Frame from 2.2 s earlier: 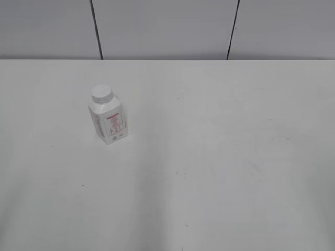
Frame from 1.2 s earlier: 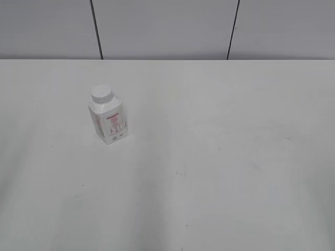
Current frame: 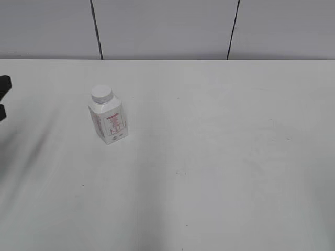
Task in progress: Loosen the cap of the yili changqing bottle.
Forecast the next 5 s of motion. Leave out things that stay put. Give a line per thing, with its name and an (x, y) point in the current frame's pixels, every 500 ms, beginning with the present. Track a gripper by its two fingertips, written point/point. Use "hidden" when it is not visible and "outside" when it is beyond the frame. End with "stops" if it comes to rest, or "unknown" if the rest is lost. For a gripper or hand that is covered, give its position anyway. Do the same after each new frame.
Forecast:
white yogurt bottle: (108, 116) (108, 116) (109, 117) (111, 119) (113, 120) (117, 133) (123, 155) (124, 160) stops
white bottle cap: (102, 93) (102, 93) (103, 94) (104, 95) (106, 97) (111, 109) (118, 133) (120, 138) stops
robot's left gripper: outside/(4, 78) (58, 110)/(74, 121) (86, 112)/(100, 126) (107, 113)/(120, 127) (113, 114)/(123, 124) (130, 137)/(133, 153) (133, 157)/(132, 177) stops

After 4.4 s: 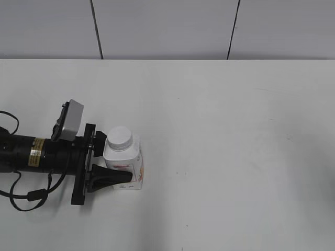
robot's right gripper: outside outside outside (328, 104)/outside (252, 90)/(280, 85) (162, 107)/(189, 103) (115, 126)/(144, 118) (102, 134)/(130, 126) (103, 136)/(134, 126) (106, 144)/(134, 134) (109, 144)/(130, 135)

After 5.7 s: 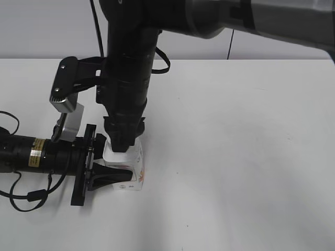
robot's right gripper: (121, 148)/(119, 130) (112, 137)/(117, 110) (96, 122)/(129, 113) (105, 138)/(137, 130) (105, 143)/(136, 135) (108, 146)/(131, 139) (118, 152)/(121, 134) (121, 151)/(119, 133) (117, 152)/(118, 131) (106, 132)/(121, 112) (99, 124)/(129, 118)

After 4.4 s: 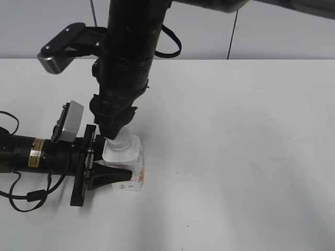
white bottle cap: (119, 138) (119, 138) (119, 138) (119, 138) (121, 138) (121, 138) (120, 138) (120, 136) (119, 134) (119, 130) (125, 112)
robot's right gripper: (109, 135)/(118, 114) (99, 124)/(128, 118) (100, 134)/(130, 129) (105, 138)/(133, 131) (107, 146)/(134, 139) (109, 148)/(130, 138) (124, 151)/(120, 133) (125, 150)/(119, 133) (127, 150)/(118, 133) (123, 139)/(114, 123) (118, 130)/(114, 112)

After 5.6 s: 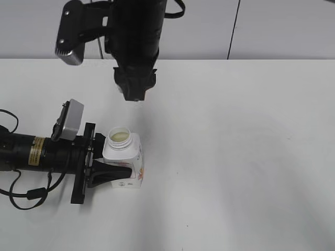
white bottle cap: (133, 89) (183, 76) (233, 64) (257, 86) (264, 132) (262, 136) (260, 140) stops
robot's left gripper: (133, 160)/(132, 174) (133, 160)/(132, 174) (133, 160)/(132, 174) (133, 160)/(132, 174) (133, 160)/(131, 174) (133, 160)/(131, 175) (133, 160)/(131, 175) (132, 158)/(130, 184) (110, 148)/(107, 173) (79, 132)/(83, 152) (16, 66)/(40, 81)
robot's right gripper: (132, 99)/(131, 80) (162, 76)/(175, 62) (211, 60)/(228, 54) (261, 97)/(280, 93) (252, 135)/(270, 134) (252, 140)/(269, 137) (249, 141)/(275, 138) (249, 138)/(275, 135) stops

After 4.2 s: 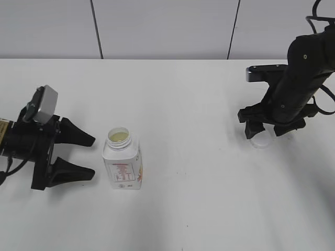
robot's left gripper: (96, 148)/(94, 172) (63, 109)/(73, 128) outside/(15, 67) outside outside outside outside stops
robot's right gripper: (250, 136)/(275, 133) (250, 136)/(276, 133) (253, 137)/(279, 134) (260, 102)/(288, 100) (288, 87)/(320, 82) outside outside outside outside stops

